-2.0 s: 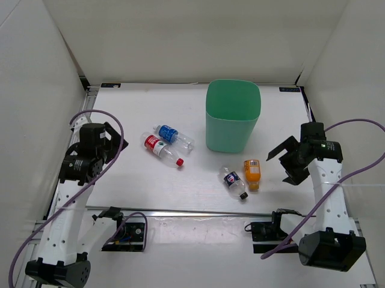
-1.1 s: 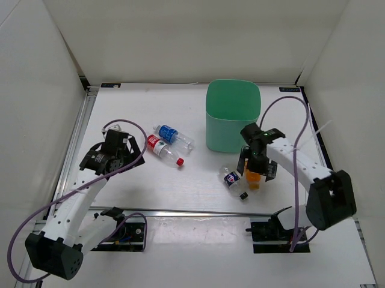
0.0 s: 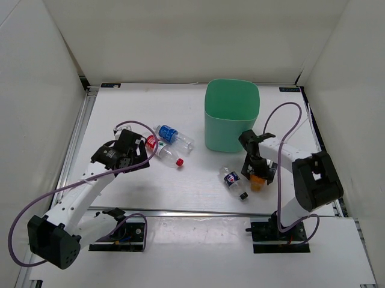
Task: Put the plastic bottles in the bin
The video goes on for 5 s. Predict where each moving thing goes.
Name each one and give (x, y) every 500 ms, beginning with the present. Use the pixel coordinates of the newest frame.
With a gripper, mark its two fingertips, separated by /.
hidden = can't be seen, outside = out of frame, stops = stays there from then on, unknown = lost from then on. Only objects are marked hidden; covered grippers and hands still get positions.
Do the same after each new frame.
orange juice bottle: (258, 177) (275, 151) (282, 79) hidden hidden (219, 121) (219, 121) (219, 121) hidden (219, 121) (221, 120)
clear bottle with black cap: (233, 182) (233, 182) (233, 182) (233, 182) (233, 182) (233, 182) (233, 182) (233, 182) (217, 118) (228, 89) hidden
robot's right gripper: (251, 179)/(268, 184) (266, 158)/(280, 166) (269, 74)/(283, 86) (234, 80)/(254, 91) (253, 137)/(274, 147) (238, 178)/(259, 179) (227, 177)/(247, 176) (228, 185)/(241, 184) (208, 138)/(222, 135) (226, 75)/(241, 76) (226, 89)/(250, 93)

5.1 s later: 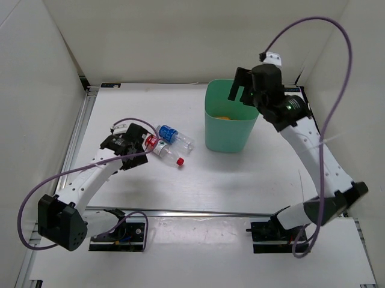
clear bottle with red label: (162, 149) (163, 149) (163, 151) (163, 154) (159, 141) (158, 98) (191, 75) (218, 92) (229, 110) (232, 117) (232, 117)
robot's left gripper: (117, 170)/(137, 162) (141, 144)/(157, 130) (147, 155)/(160, 141) (149, 158)/(161, 146) (147, 158)/(156, 148) (143, 101)/(151, 88) (175, 62)/(184, 50) (210, 85)/(223, 80) (192, 81)/(210, 73) (152, 120)/(162, 104) (165, 135)/(176, 121)
robot's right gripper: (232, 90)/(256, 95) (238, 109)/(261, 114) (238, 109)/(261, 112) (238, 112)/(261, 114) (237, 115)/(260, 117) (246, 111)/(268, 115) (287, 109)/(311, 122) (292, 115)/(315, 129) (284, 118)/(308, 131) (277, 119)/(300, 131) (275, 125)/(298, 136)

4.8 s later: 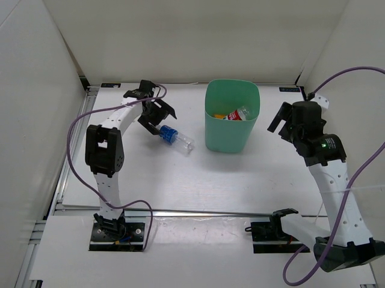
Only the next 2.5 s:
clear bottle with blue label: (174, 138) (174, 141) (179, 98) (187, 46) (225, 85) (230, 97)
robot's left gripper: (163, 133)/(175, 119) (165, 147)/(177, 134) (168, 128)/(177, 117) (186, 44)/(195, 33) (220, 78)/(237, 74) (190, 86)/(209, 81)

